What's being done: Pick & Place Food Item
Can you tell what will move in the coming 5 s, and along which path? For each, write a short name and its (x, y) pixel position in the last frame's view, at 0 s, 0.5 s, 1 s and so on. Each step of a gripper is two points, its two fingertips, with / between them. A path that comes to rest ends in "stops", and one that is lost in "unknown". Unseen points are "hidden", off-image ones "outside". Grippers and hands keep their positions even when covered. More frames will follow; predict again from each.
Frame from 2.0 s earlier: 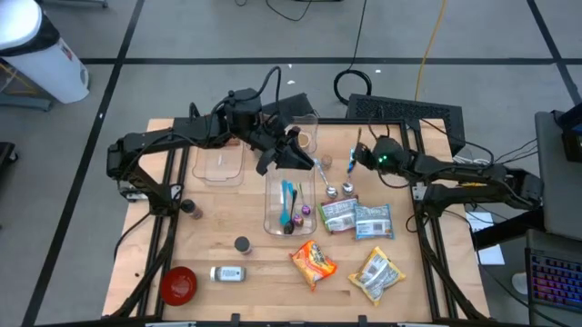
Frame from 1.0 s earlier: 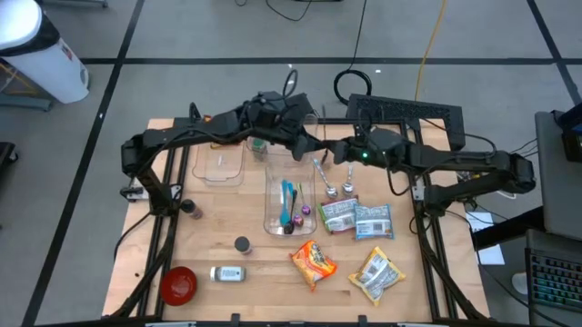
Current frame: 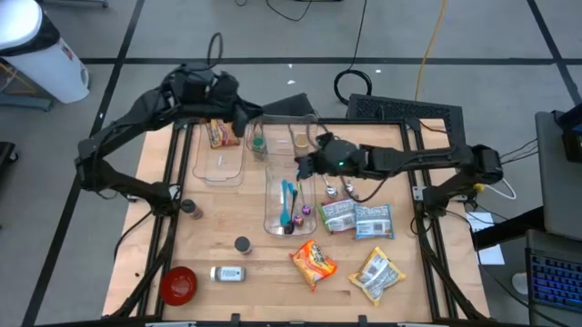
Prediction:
iridescent blue spoon: (295, 154) (286, 166) (282, 173) (278, 180) (279, 182) (281, 187) (285, 195) (290, 203) (292, 207) stops
robot's left gripper: (262, 108)/(264, 111) (250, 115)/(252, 118) (243, 117)/(245, 121) (229, 120)/(231, 125) (216, 120)/(218, 125) (218, 122)/(220, 126) (223, 131)/(225, 135) stops
robot's right gripper: (296, 159)/(296, 159) (288, 172)/(288, 172) (294, 177)/(294, 177) (283, 177)/(283, 177) (280, 181)/(280, 181) (285, 192)/(285, 192) (288, 193)/(288, 193) (291, 203)/(291, 203) (293, 206)/(293, 206) (292, 205)/(294, 205) (286, 201)/(289, 201)

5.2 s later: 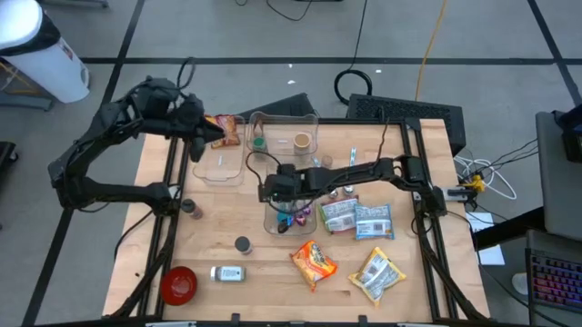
robot's left gripper: (224, 131)/(225, 135) (215, 122)/(214, 127) (227, 109)/(224, 113) (225, 122)/(220, 125) (246, 126)/(243, 129) (252, 122)/(247, 125) (253, 118)/(241, 125) (253, 119)/(241, 126) (257, 117)/(247, 123) stops
robot's right gripper: (273, 191)/(276, 191) (266, 158)/(268, 156) (290, 152)/(291, 149) (342, 150)/(342, 147) (333, 164)/(333, 162) (324, 167)/(322, 160) (320, 172)/(324, 162) (326, 166)/(332, 157) (325, 168)/(332, 160) (324, 170)/(333, 161) (320, 168)/(329, 160)

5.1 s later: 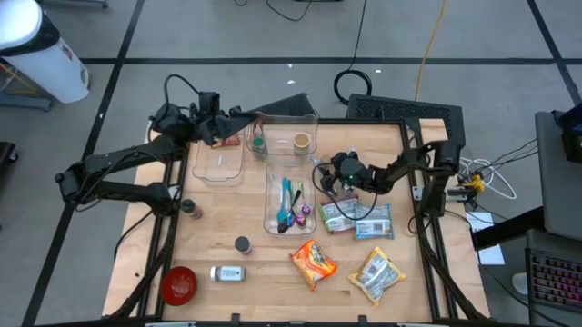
robot's left gripper: (259, 116)/(251, 121) (260, 116)/(252, 121) (262, 118)/(256, 123) (281, 127)/(281, 140) (315, 153)/(313, 167) (321, 167)/(320, 181) (326, 162)/(326, 176) (327, 168)/(327, 182) (322, 162)/(323, 176) stops
robot's right gripper: (318, 167)/(328, 159) (317, 169)/(323, 163) (321, 167)/(326, 160) (324, 169)/(326, 162) (315, 178)/(315, 169) stops

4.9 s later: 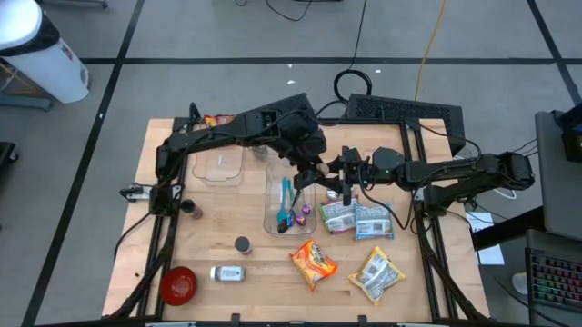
small pinkish spice jar: (322, 171) (323, 166) (320, 155) (306, 124) (283, 104) (285, 106) hidden hidden hidden hidden hidden
robot's left gripper: (324, 164)/(324, 174) (327, 164)/(328, 174) (320, 147)/(322, 157) (307, 126)/(310, 135) (282, 100)/(288, 107) (282, 110)/(289, 115) (288, 112)/(295, 117) (281, 120)/(288, 125) (279, 113)/(287, 117) (282, 122)/(291, 124) (282, 121)/(290, 123)
robot's right gripper: (314, 181)/(315, 171) (314, 182)/(314, 170) (318, 171)/(319, 159) (327, 165)/(330, 153) (331, 163)/(334, 152) (332, 166)/(336, 156) (335, 155)/(342, 145) (342, 136)/(351, 128) (350, 124)/(360, 117) (348, 127)/(357, 119) (346, 129)/(355, 122)

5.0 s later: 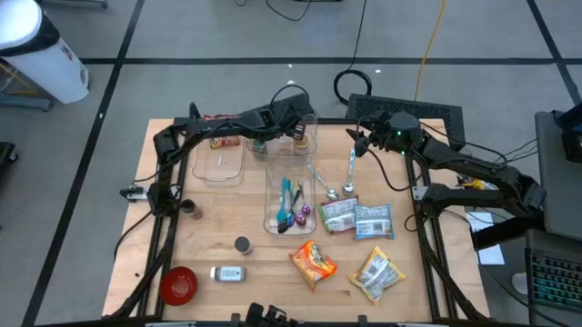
robot's left gripper: (282, 121)/(290, 123) (281, 122)/(290, 124) (285, 129)/(291, 136) (287, 125)/(293, 132) (286, 132)/(292, 138) (285, 132)/(293, 140) (283, 130)/(292, 140) (284, 118)/(293, 127) (296, 102)/(304, 109) (303, 133)/(312, 142) (307, 142)/(315, 153)
robot's right gripper: (346, 129)/(355, 122) (346, 131)/(355, 123) (346, 131)/(355, 124) (347, 131)/(355, 124) (347, 129)/(356, 123) (347, 129)/(356, 123) (347, 129)/(356, 123) (347, 128)/(355, 121) (341, 140)/(347, 132) (348, 167)/(354, 159) (350, 165)/(361, 160)

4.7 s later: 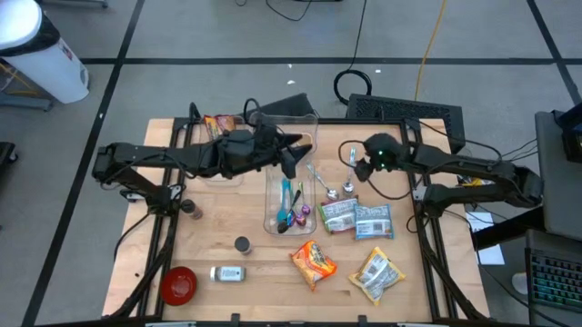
silver spoon: (350, 174) (350, 174) (350, 174) (351, 174) (348, 165) (341, 151) (335, 136) (323, 142) (312, 148) (312, 153) (311, 153)
robot's left gripper: (304, 135)/(313, 144) (308, 154)/(313, 166) (299, 163)/(302, 179) (297, 167)/(299, 183) (295, 169)/(298, 185) (294, 163)/(298, 179) (294, 144)/(300, 154) (308, 134)/(312, 144) (312, 137)/(312, 149) (313, 130)/(314, 141) (313, 132)/(314, 137)
robot's right gripper: (355, 162)/(365, 154) (350, 168)/(361, 164) (347, 169)/(358, 168) (350, 171)/(357, 171) (352, 170)/(353, 170) (347, 145)/(347, 145) (333, 135)/(333, 134) (315, 144)/(315, 144) (310, 150)/(310, 150) (310, 155)/(310, 155) (310, 156)/(309, 156)

